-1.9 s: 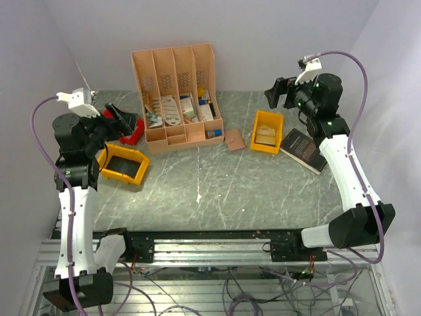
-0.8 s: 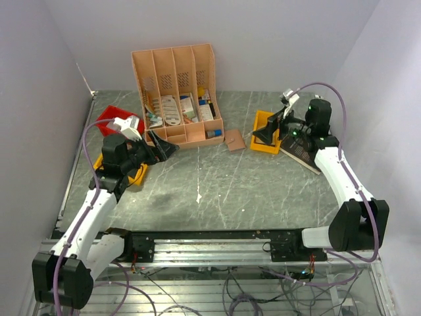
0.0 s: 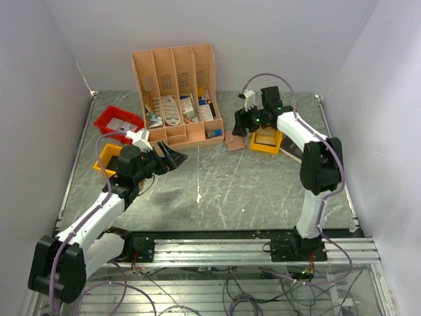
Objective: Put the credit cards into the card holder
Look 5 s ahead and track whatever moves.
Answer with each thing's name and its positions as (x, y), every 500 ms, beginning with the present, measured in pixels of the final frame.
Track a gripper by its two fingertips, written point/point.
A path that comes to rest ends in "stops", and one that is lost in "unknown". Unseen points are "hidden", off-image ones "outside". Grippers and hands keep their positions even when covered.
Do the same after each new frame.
brown leather card holder: (234, 140) (234, 140) (234, 140) (234, 141) (232, 147) (228, 167) (224, 185) stops
robot's left gripper: (174, 160)/(186, 156) (171, 161)/(184, 157) (170, 163)/(183, 159) (169, 162)/(182, 158) (168, 161)/(181, 158) (169, 165)/(182, 162) (177, 169)/(188, 166) (178, 169)/(189, 166) (178, 162)/(189, 161) (179, 161)/(190, 160) (183, 165)/(194, 162)
robot's right gripper: (233, 133)/(243, 126) (233, 133)/(242, 128) (231, 135)/(239, 131) (231, 137)/(238, 134) (232, 139)/(237, 137) (230, 165)/(233, 163) (222, 177)/(224, 174) (222, 177)/(224, 171) (222, 173)/(220, 163) (224, 187)/(216, 172) (227, 190)/(219, 177)

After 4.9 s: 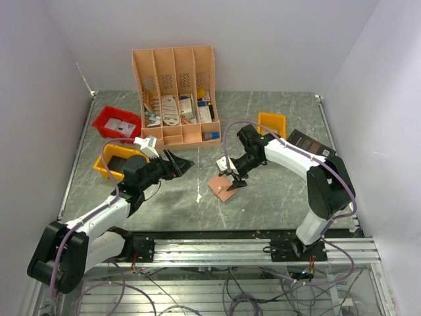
robot's left gripper: (182, 164)/(193, 162) (189, 171)/(200, 168) (195, 177)/(206, 175) (199, 179)/(210, 177) (203, 179)/(212, 177) (209, 178)/(213, 177) (213, 184)/(215, 183) stops
robot's right gripper: (227, 190)/(219, 177) (227, 191)/(220, 179) (225, 194)/(217, 182) (224, 194)/(217, 183) (224, 192)/(217, 182) (224, 192)/(218, 185) stops

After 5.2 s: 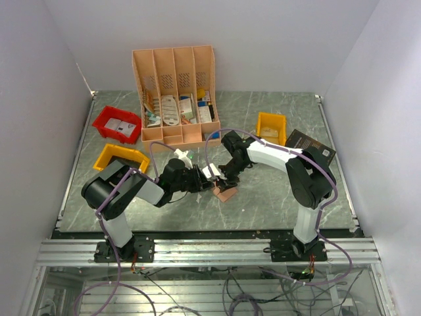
robot's left gripper: (212, 185)/(214, 185) (212, 185)/(213, 185) (212, 185)/(213, 185) (209, 188)/(210, 188) (199, 177)/(204, 177) (195, 186)/(203, 183) (199, 191)/(208, 188) (205, 189)/(213, 186) (210, 190)/(212, 190) (210, 190)/(210, 190) (203, 188)/(210, 186)
robot's right gripper: (220, 192)/(217, 187) (219, 191)/(217, 188) (219, 191)/(217, 189) (218, 192)/(216, 189) (221, 192)/(215, 179) (227, 180)/(227, 171) (227, 186)/(229, 180) (226, 188)/(228, 184) (222, 186)/(225, 184) (220, 185)/(221, 185) (218, 186)/(219, 186)

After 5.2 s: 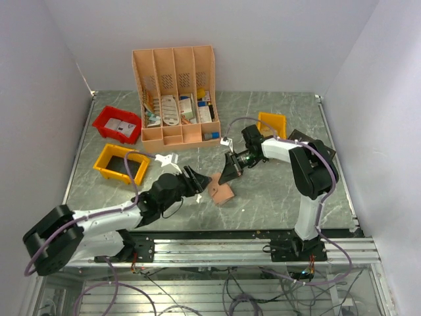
brown leather card holder: (220, 189) (223, 183) (224, 186) (225, 187) (226, 186) (226, 186) (226, 183) (227, 178) stops
robot's left gripper: (201, 180)/(211, 178) (215, 170)/(223, 174) (218, 178)/(225, 183) (217, 181)/(222, 184) (217, 183)/(223, 186) (219, 183)/(219, 183) (200, 187)/(210, 191) (197, 180)/(210, 180) (211, 174)/(214, 174) stops
robot's right gripper: (219, 182)/(219, 182) (221, 177)/(221, 176) (222, 179)/(222, 178) (222, 179)/(222, 178) (223, 178)/(223, 178) (223, 178)/(223, 178) (225, 176)/(225, 176) (227, 172)/(227, 171) stops

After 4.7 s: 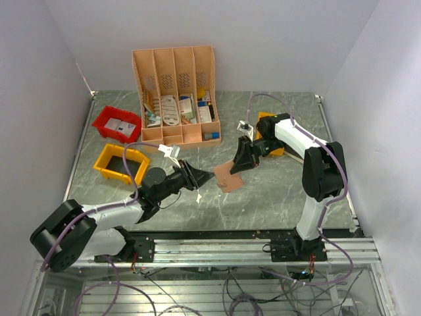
brown leather card holder: (228, 176) (228, 176) (230, 176) (230, 176) (228, 181) (227, 183) (229, 179) (228, 178) (222, 180) (215, 182) (214, 183)
robot's left gripper: (210, 172)/(212, 173) (213, 172)/(215, 172) (215, 173)/(218, 173) (219, 174)/(219, 174) (218, 177)/(218, 177) (219, 183)/(219, 183) (221, 176)/(221, 176) (216, 178)/(216, 178) (205, 180)/(205, 180) (201, 180)/(201, 180) (202, 182)/(202, 182)
robot's right gripper: (230, 171)/(229, 170) (230, 171)/(229, 170) (231, 171)/(230, 170) (231, 171)/(230, 170) (232, 174)/(232, 170) (232, 171)/(236, 157) (226, 174)/(232, 157) (238, 167)/(247, 152) (232, 177)/(241, 164) (230, 176)/(236, 165) (224, 185)/(229, 169)

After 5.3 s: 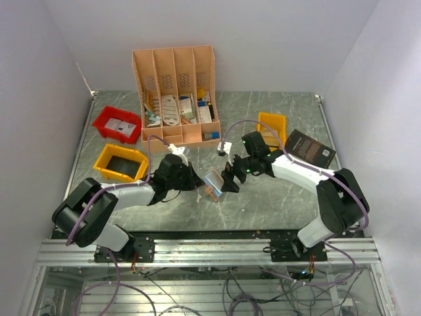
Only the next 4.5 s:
brown leather card holder: (214, 184) (222, 180) (224, 180) (223, 182) (222, 184) (217, 181) (220, 176) (224, 176) stops
robot's left gripper: (203, 182)/(203, 182) (207, 186)/(207, 186) (202, 182)/(209, 186) (205, 170)/(214, 181) (219, 177)/(219, 177) (210, 177)/(210, 177) (216, 171)/(216, 171) (213, 173)/(219, 170) (205, 172)/(216, 170) (233, 174)/(241, 176)
robot's right gripper: (221, 189)/(226, 173) (228, 175)/(229, 174) (236, 172)/(235, 171) (228, 172)/(227, 171) (226, 175)/(224, 170) (239, 173)/(241, 153) (241, 167)/(241, 166) (241, 168)/(241, 168) (230, 175)/(231, 175) (231, 178)/(231, 178)

